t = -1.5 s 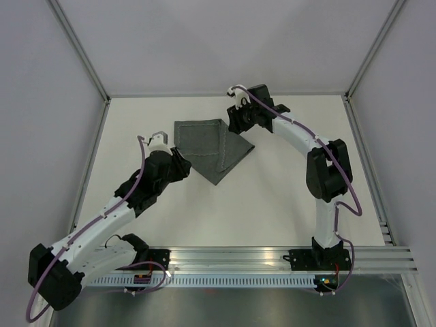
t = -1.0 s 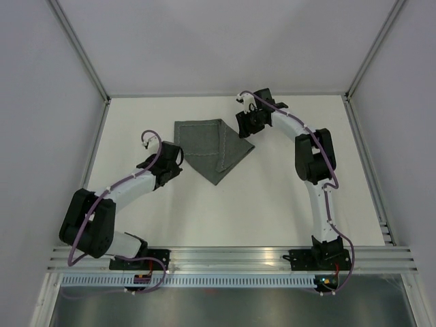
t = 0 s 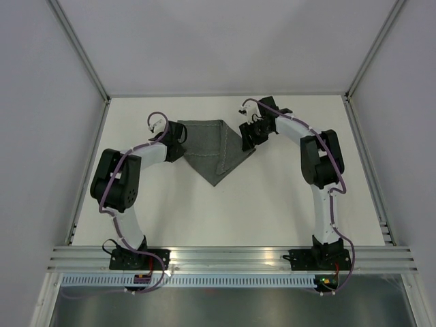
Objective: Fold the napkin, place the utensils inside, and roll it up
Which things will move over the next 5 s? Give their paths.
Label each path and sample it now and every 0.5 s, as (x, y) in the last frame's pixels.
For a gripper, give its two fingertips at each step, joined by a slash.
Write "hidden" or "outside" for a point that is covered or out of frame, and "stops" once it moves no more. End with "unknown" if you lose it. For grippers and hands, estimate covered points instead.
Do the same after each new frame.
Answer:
robot's left gripper: (178, 155)/(178, 155) (184, 147)/(185, 147) (194, 138)/(195, 138) (189, 137)/(195, 134) (173, 138)/(180, 134) (174, 150)/(181, 147) (173, 153)/(182, 151) (161, 143)/(173, 140) (160, 139)/(172, 136) (161, 138)/(173, 135) (163, 151)/(176, 148)
robot's right gripper: (244, 149)/(251, 145) (246, 162)/(254, 159) (242, 179)/(249, 175) (245, 178)/(252, 174) (249, 170)/(256, 164) (257, 161)/(267, 153) (251, 163)/(259, 152) (232, 184)/(236, 172) (228, 188)/(232, 175) (225, 188)/(228, 174) (225, 186)/(228, 172)

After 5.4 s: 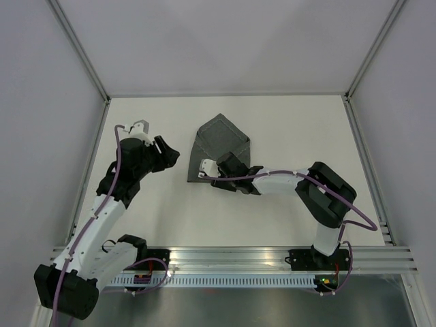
dark grey cloth napkin: (219, 153) (219, 153) (219, 153) (220, 153) (223, 154) (228, 157) (239, 161) (245, 164) (249, 166) stops
robot's left gripper: (166, 156)/(178, 153) (173, 165)/(184, 162) (180, 168)/(191, 166) (184, 169)/(195, 169) (192, 169)/(204, 173) (206, 167)/(218, 176) (227, 171)/(237, 186) (241, 176)/(246, 193) (242, 180)/(243, 197) (247, 185)/(246, 192) (249, 192)/(249, 193)
robot's right gripper: (228, 181)/(231, 168) (228, 181)/(231, 169) (227, 181)/(230, 171) (228, 181)/(229, 176) (229, 179)/(230, 176) (238, 184)/(238, 181) (247, 189)/(247, 187) (253, 192)/(254, 190) (255, 194)/(256, 192) (256, 194)/(257, 192) (258, 193)/(260, 190)

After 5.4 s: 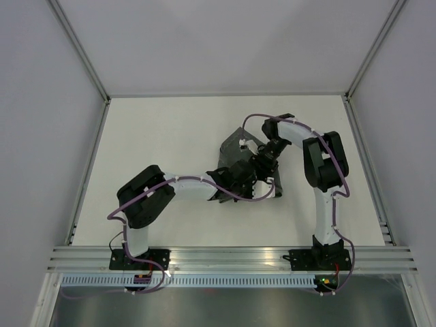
dark grey cloth napkin: (248, 167) (248, 169) (247, 169) (244, 170) (241, 173) (238, 175) (236, 174) (236, 174) (236, 173) (237, 173) (241, 176)
robot's left gripper: (251, 193)/(251, 195) (250, 194)/(251, 195) (250, 193)/(250, 194) (251, 194)/(251, 195) (249, 198)/(250, 198) (247, 199)/(248, 199) (246, 198)/(247, 198) (242, 192)/(243, 193) (239, 171)/(241, 172) (214, 152)/(216, 153) (221, 169)/(225, 173)
robot's right gripper: (260, 187)/(263, 182) (272, 157)/(279, 151) (272, 182)/(276, 169) (258, 200)/(259, 186) (255, 202)/(255, 188) (252, 200)/(251, 190) (250, 199)/(250, 195) (250, 199)/(249, 195) (250, 198)/(250, 194) (251, 197)/(250, 195) (252, 201)/(251, 199)

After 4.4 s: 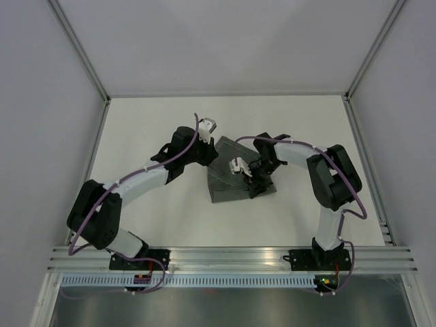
dark grey cloth napkin: (237, 173) (240, 176) (244, 178) (245, 180) (247, 181) (247, 182) (247, 183) (247, 185) (247, 185) (246, 185) (243, 183)
robot's left gripper: (216, 153)/(217, 154) (220, 167)/(224, 171) (237, 193)/(240, 199) (245, 199)/(248, 207) (249, 203)/(251, 207) (253, 205)/(254, 210) (254, 206)/(255, 210) (252, 206)/(253, 208) (252, 208)/(252, 209) (251, 208)/(252, 209) (245, 194)/(248, 196)
robot's right gripper: (251, 197)/(250, 195) (252, 201)/(251, 199) (253, 204)/(253, 203) (254, 206)/(254, 205) (255, 207)/(255, 206) (258, 207)/(258, 206) (258, 180)/(259, 175) (270, 186)/(272, 172) (260, 216)/(259, 199) (255, 209)/(255, 206) (251, 206)/(250, 203)

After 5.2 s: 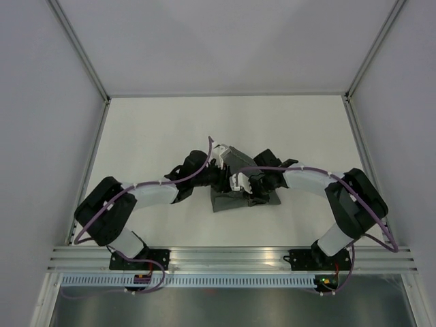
robot's left gripper: (237, 184)/(240, 186) (227, 185)/(231, 189) (239, 196)/(243, 204) (242, 199)/(245, 206) (247, 205)/(247, 205) (248, 205)/(248, 205) (249, 206)/(249, 206) (250, 205)/(250, 205) (249, 205)/(249, 205) (248, 203)/(249, 205) (244, 188)/(247, 191)
robot's right gripper: (249, 205)/(249, 202) (249, 203)/(249, 202) (249, 204)/(248, 203) (249, 206)/(249, 205) (251, 207)/(251, 206) (253, 200)/(254, 194) (265, 181)/(268, 169) (262, 216)/(262, 200) (256, 214)/(256, 200) (254, 207)/(254, 201) (251, 206)/(250, 201)

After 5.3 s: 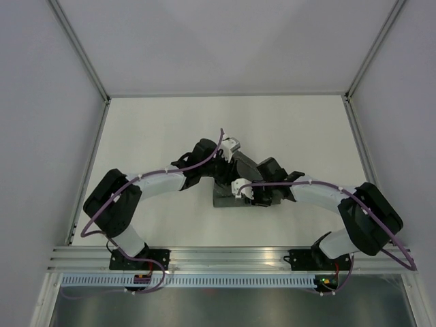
dark grey cloth napkin: (244, 183) (244, 183) (247, 184) (251, 188) (252, 189) (255, 189) stops
robot's left gripper: (236, 175)/(240, 179) (215, 158)/(220, 161) (234, 184)/(238, 191) (245, 202)/(248, 212) (251, 203)/(253, 213) (255, 206)/(255, 208) (257, 205)/(258, 207) (259, 203)/(260, 205) stops
robot's right gripper: (251, 205)/(250, 200) (251, 203)/(251, 199) (253, 205)/(252, 202) (255, 208)/(255, 206) (256, 209)/(256, 207) (258, 209)/(258, 207) (261, 202)/(262, 196) (271, 174)/(274, 165) (273, 195)/(277, 181) (265, 211)/(267, 197) (263, 207)/(264, 197)

